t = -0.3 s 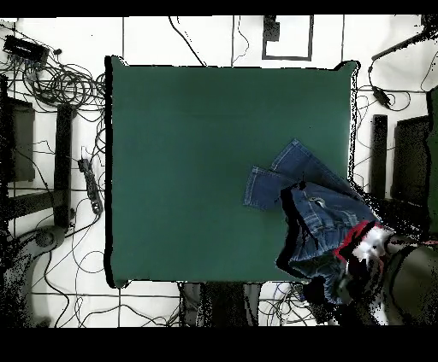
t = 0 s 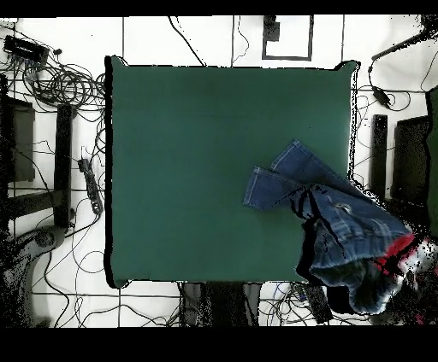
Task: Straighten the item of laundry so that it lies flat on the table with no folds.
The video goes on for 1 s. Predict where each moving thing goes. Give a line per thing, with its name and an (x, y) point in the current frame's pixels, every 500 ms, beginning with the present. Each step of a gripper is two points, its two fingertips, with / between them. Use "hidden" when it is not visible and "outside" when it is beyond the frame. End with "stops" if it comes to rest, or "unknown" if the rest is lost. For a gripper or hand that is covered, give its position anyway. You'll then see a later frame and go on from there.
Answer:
blue denim jeans: (331, 226) (356, 242) (356, 249)
gripper: (403, 255)/(403, 255) (428, 291)/(428, 291) (420, 296)/(420, 296)

